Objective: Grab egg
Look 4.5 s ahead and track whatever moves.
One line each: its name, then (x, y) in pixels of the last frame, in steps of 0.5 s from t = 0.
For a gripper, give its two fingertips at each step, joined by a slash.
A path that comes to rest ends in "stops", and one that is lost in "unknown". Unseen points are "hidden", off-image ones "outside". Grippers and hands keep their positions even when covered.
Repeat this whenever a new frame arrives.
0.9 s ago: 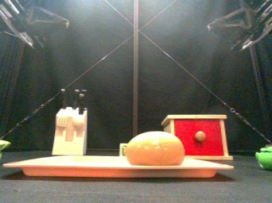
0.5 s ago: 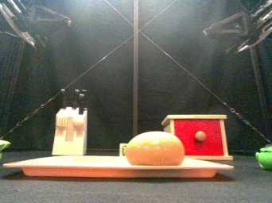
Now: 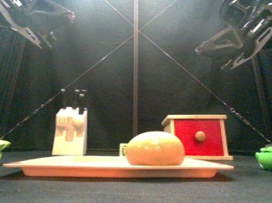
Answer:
left gripper: (74, 16)/(72, 21) (85, 28)/(82, 33) (113, 56)/(108, 61) (133, 61)/(136, 96) (138, 99)/(138, 128) (145, 128)/(140, 147) (151, 144)/(143, 155) (155, 150)/(144, 156) (157, 155)/(146, 158) (155, 159)/(145, 159)
right gripper: (196, 50)/(198, 53) (196, 54)/(198, 58) (198, 55)/(200, 58) (201, 59)/(204, 63) (201, 60)/(203, 64) (200, 62)/(202, 66) (200, 64)/(202, 67) (199, 64)/(201, 68) (198, 66)/(201, 70) (198, 67)/(200, 71)

